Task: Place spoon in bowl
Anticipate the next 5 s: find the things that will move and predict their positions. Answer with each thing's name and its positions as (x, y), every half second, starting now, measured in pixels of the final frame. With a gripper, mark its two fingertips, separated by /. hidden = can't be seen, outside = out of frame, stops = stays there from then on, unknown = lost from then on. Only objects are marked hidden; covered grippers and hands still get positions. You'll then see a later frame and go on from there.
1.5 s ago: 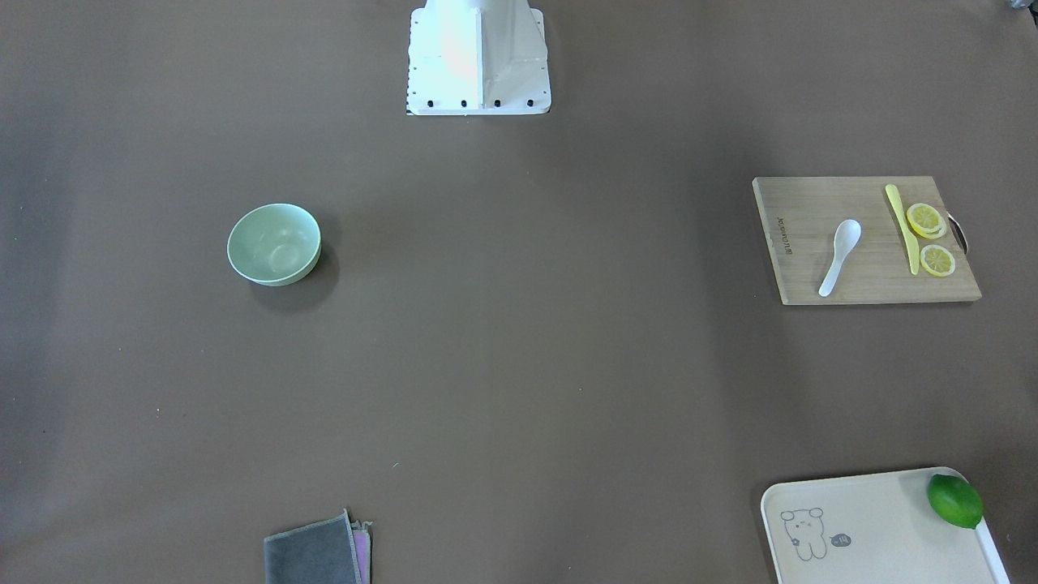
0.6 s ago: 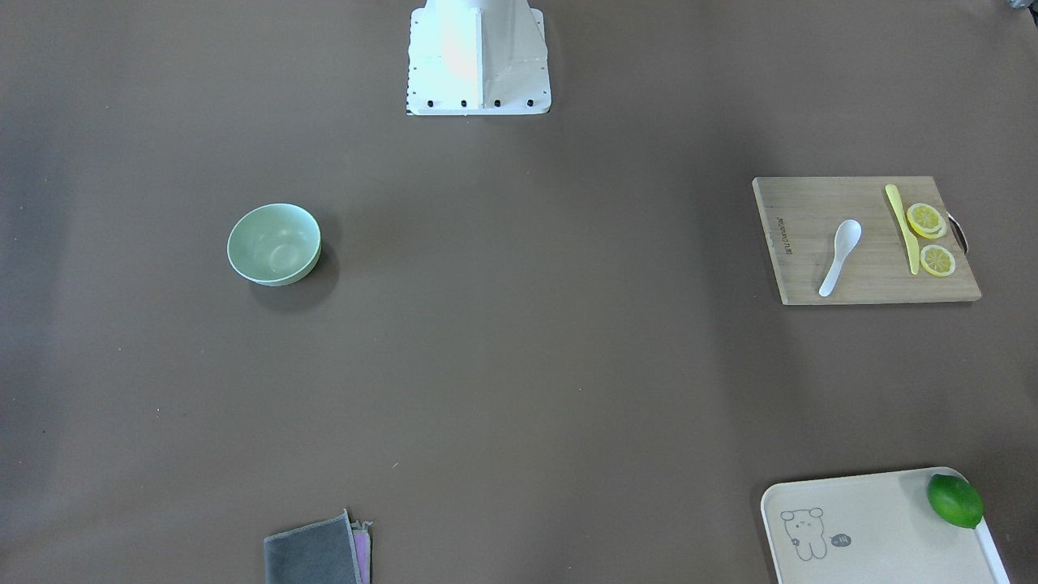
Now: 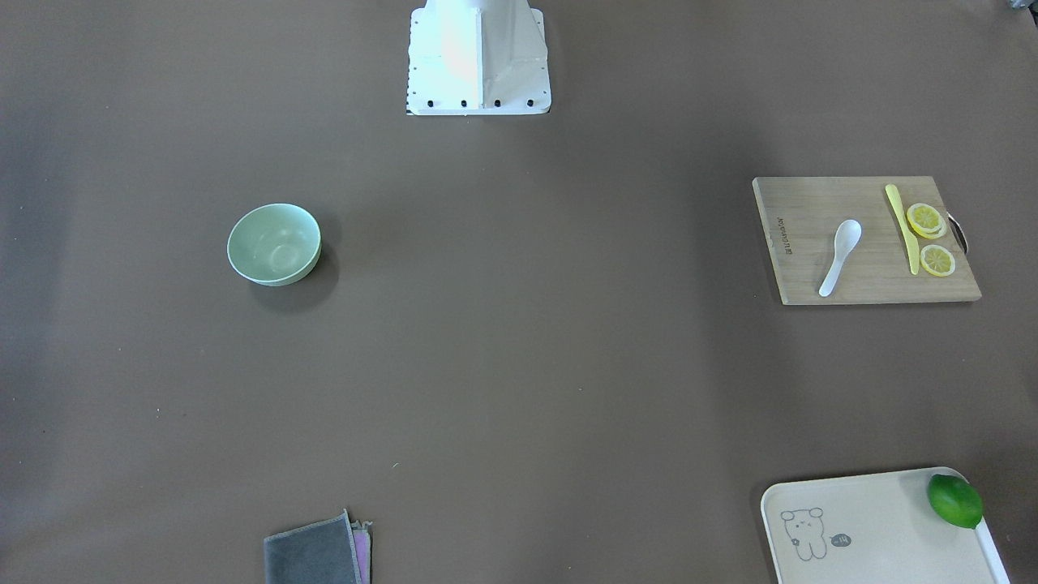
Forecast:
light green bowl: (274, 245) (274, 245) (274, 245) (274, 245) (274, 245) (274, 245) (274, 245) (274, 245) (276, 243) (286, 236) (297, 229)
robot's left gripper: outside outside outside outside outside outside/(1012, 278) (1000, 316)/(940, 299) (989, 318)/(929, 298) stops
robot's right gripper: outside outside outside outside outside outside (90, 304)/(29, 319) (200, 274)/(143, 290) (264, 244)/(211, 261) (269, 240)/(226, 254) (262, 242)/(259, 243)

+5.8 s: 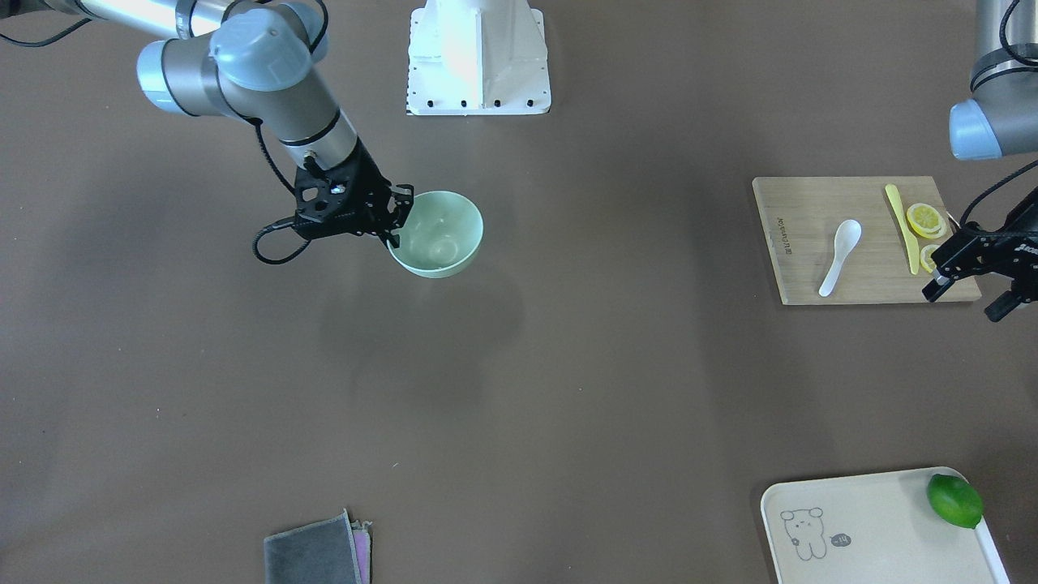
light green bowl: (436, 234) (452, 244) (468, 255) (480, 263) stops
white spoon: (842, 255) (842, 255) (842, 255) (842, 255) (842, 255) (842, 255) (842, 255) (843, 255) (844, 256) (833, 264) (802, 282)
robot's left gripper: (987, 317)/(928, 297) (988, 316)/(929, 297) (948, 312)/(892, 292) (846, 289)/(795, 265) (849, 285)/(797, 260) (866, 275)/(815, 249) (863, 277)/(820, 256) (857, 280)/(821, 262) (852, 281)/(821, 266) (836, 276)/(827, 272) (812, 289)/(803, 284)
robot's right gripper: (394, 245)/(391, 246) (444, 263)/(441, 263) (444, 264)/(442, 264) (458, 261)/(426, 265) (463, 259)/(404, 267) (427, 276)/(365, 284) (405, 288)/(341, 297) (404, 289)/(341, 298) (401, 291)/(337, 300) (396, 294)/(332, 302) (380, 297)/(316, 305)

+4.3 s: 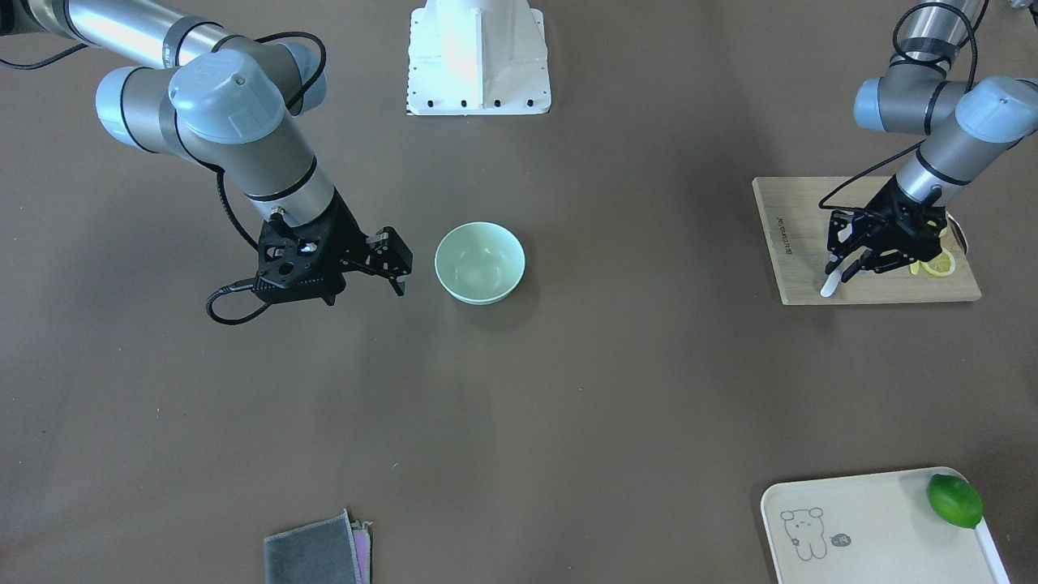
white spoon: (845, 256) (814, 275) (784, 293) (713, 294) (602, 278) (491, 263) (486, 273) (480, 282) stops
robot's left gripper: (841, 278)/(828, 272) (827, 277)/(818, 273) (767, 314)/(757, 310) (638, 321)/(627, 318) (531, 291)/(521, 289) (493, 273)/(484, 271) (477, 281)/(466, 279) (521, 306)/(471, 296) (700, 340)/(636, 319) (955, 328)/(879, 311) outside
robot's right gripper: (398, 293)/(334, 302) (390, 294)/(325, 303) (354, 305)/(288, 314) (285, 316)/(215, 333) (191, 340)/(116, 360) (167, 342)/(91, 361) (161, 342)/(85, 361) (148, 345)/(71, 363) (53, 350)/outside outside outside

